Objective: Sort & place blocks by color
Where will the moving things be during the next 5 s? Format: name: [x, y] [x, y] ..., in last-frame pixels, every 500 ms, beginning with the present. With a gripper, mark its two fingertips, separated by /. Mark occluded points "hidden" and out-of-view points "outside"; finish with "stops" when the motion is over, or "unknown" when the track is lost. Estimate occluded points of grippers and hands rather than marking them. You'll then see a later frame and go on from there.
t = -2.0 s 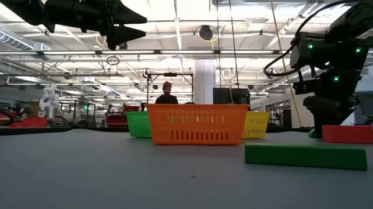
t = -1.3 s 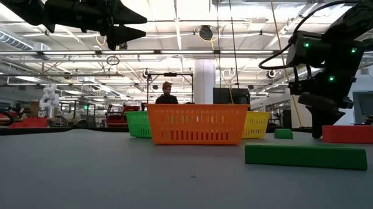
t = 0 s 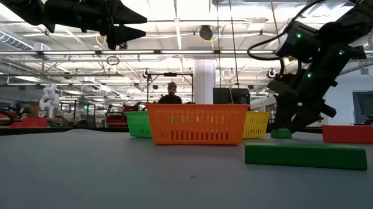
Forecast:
small green block: [281, 134] [283, 134] [284, 133] [279, 118] [248, 88] [203, 55] [173, 82] hidden hidden hidden hidden
robot's right gripper: [277, 125]/[290, 129] [280, 133]/[293, 135] [289, 134]/[298, 134] [290, 128]/[295, 127] [249, 69]/[252, 73] [204, 56]/[207, 62] [176, 84]/[180, 88] [176, 95]/[183, 100] [167, 76]/[175, 84] [200, 83]/[206, 84] [274, 67]/[276, 72]

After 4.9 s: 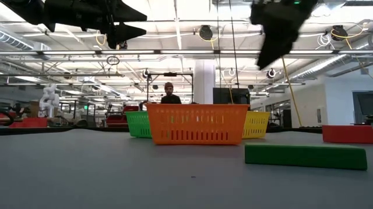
thick red block: [349, 134] [349, 134] [349, 134] [349, 134] [303, 109] [246, 77] [222, 87] hidden hidden hidden hidden
long green block: [305, 156] [305, 156] [305, 156] [305, 156] [305, 156] [305, 156] [305, 156] [305, 156] [305, 156] [305, 156] [299, 148]
robot's right gripper: [258, 62]/[260, 67] [329, 96]/[323, 95] [361, 116]/[342, 113] [357, 132]/[343, 129] [351, 123]/[344, 123] [243, 62]/[241, 68] [216, 86]/[216, 90] [215, 65]/[216, 77] [267, 51]/[261, 71] [316, 58]/[302, 88] [344, 97]/[315, 125]

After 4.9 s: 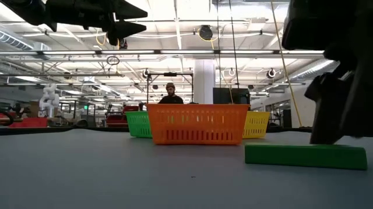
long green block: [305, 156] [275, 115] [245, 73] [212, 82] [180, 92] hidden hidden hidden hidden hidden hidden
robot's left gripper: [146, 27]/[147, 15] [147, 27]/[147, 14] [146, 33]/[144, 18] [143, 35]/[141, 20] [142, 41]/[141, 26] [141, 42]/[141, 28] stops
robot's right gripper: [348, 91]/[321, 121] [318, 144]/[302, 143] [254, 61]/[249, 65] [187, 59]/[188, 59] [171, 93]/[172, 93] [170, 96]/[173, 95] [177, 90]/[186, 91] [185, 99]/[192, 101] [181, 107]/[188, 108] [183, 114]/[191, 115] [182, 116]/[190, 117]

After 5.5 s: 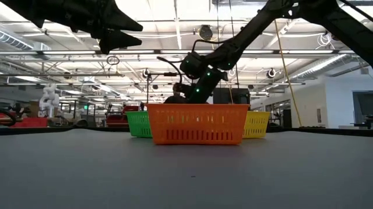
robot's left gripper: [142, 42]/[143, 29] [141, 44]/[142, 31] [140, 46]/[141, 32] [141, 45]/[141, 31] [140, 46]/[141, 33] [126, 64]/[129, 51] [90, 82]/[102, 74] outside/[2, 108] outside outside outside
robot's right gripper: [181, 126]/[187, 126] [184, 120]/[188, 120] [212, 81]/[215, 83] [240, 105]/[243, 106] [224, 101]/[232, 104] [228, 81]/[233, 88] [218, 42]/[224, 54] [220, 37]/[225, 48] [220, 33]/[225, 45] stops

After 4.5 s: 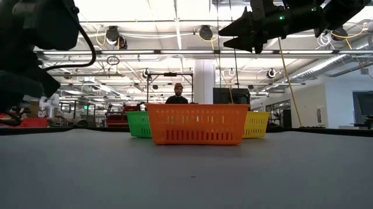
orange cube: hidden hidden hidden hidden [36, 102] [159, 60] [207, 69] [214, 93] hidden hidden hidden
robot's left gripper: outside outside outside outside [51, 108]/[54, 107] [169, 48]/[172, 46] [214, 66]/[216, 63] [218, 85]/[221, 83] [212, 74]/[221, 66] [171, 31]/[177, 16] [85, 29]/[89, 10]
robot's right gripper: [220, 34]/[225, 45] [220, 34]/[225, 45] [220, 34]/[225, 46] [220, 34]/[225, 45] [220, 35]/[225, 45] [221, 37]/[226, 46] [240, 32]/[247, 39] [245, 35]/[252, 42] stops

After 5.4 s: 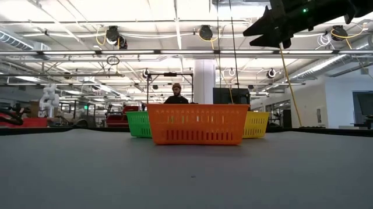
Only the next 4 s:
flat red block: hidden hidden hidden hidden hidden hidden hidden [103, 93] [166, 71]
robot's left gripper: outside outside outside outside outside outside [16, 113]/[28, 104] [138, 79]/[145, 68] [177, 50]/[182, 43]

